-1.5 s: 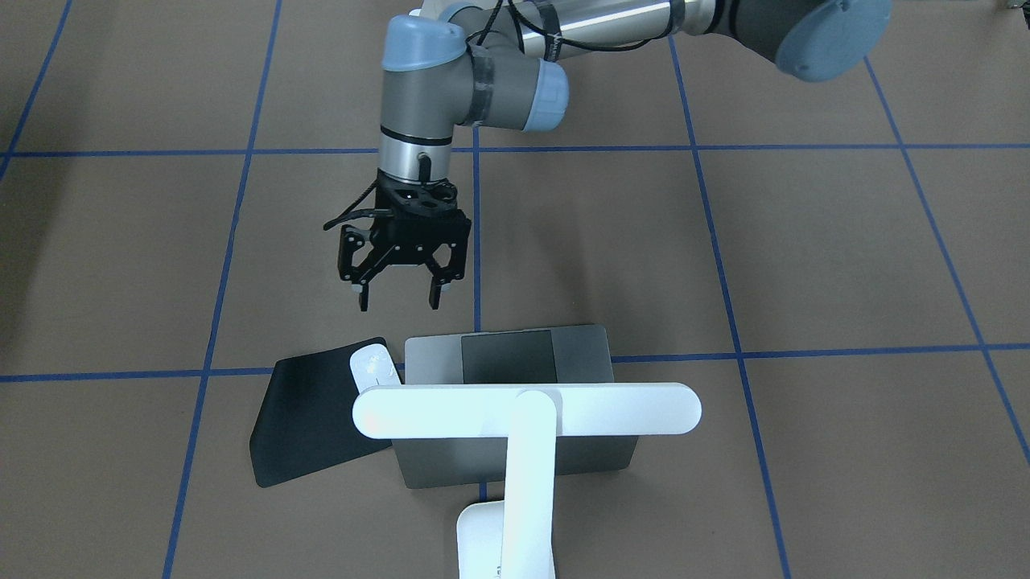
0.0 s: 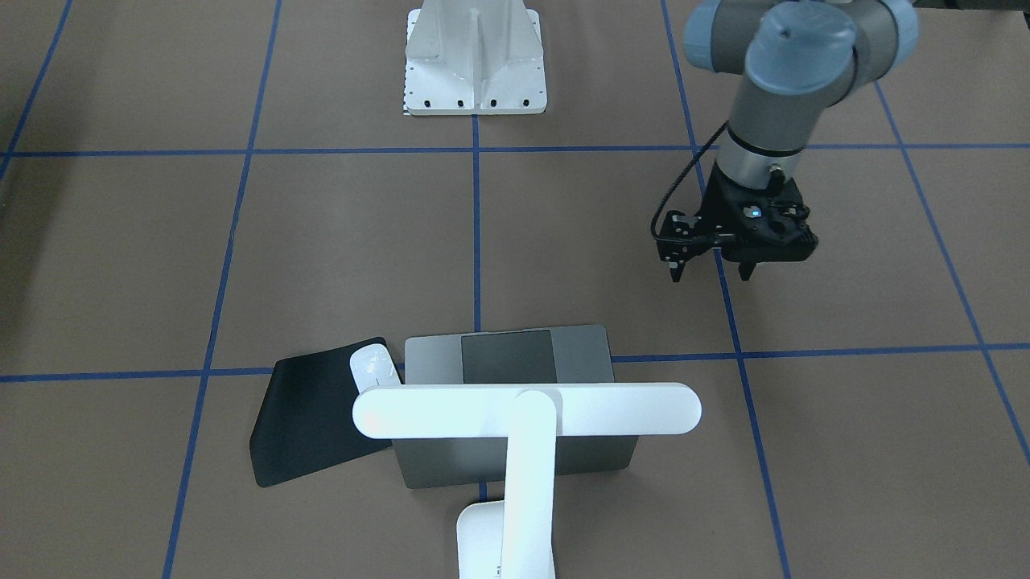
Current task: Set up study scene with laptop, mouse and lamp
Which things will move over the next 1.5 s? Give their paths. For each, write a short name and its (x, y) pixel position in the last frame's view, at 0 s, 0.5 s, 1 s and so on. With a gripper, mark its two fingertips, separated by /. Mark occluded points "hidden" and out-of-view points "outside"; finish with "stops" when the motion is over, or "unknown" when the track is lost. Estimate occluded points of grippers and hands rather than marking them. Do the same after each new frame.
robot's left gripper: (739, 278)/(676, 279) (880, 318)/(812, 316) outside/(976, 341) outside

